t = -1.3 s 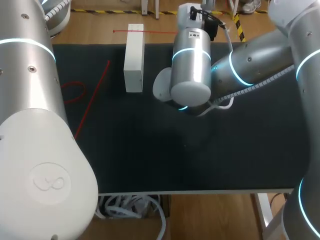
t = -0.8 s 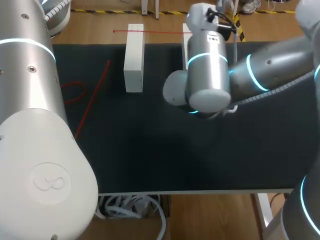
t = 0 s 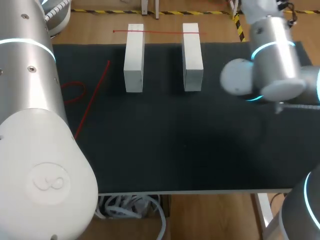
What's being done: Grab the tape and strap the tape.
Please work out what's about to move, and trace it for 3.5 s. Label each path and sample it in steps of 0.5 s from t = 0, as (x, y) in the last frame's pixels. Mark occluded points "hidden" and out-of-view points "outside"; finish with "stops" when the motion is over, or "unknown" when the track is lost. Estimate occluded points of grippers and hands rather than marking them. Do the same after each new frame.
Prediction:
thin red strap: hidden hidden hidden (213, 12) (213, 12) (210, 13) (193, 18) (159, 31)

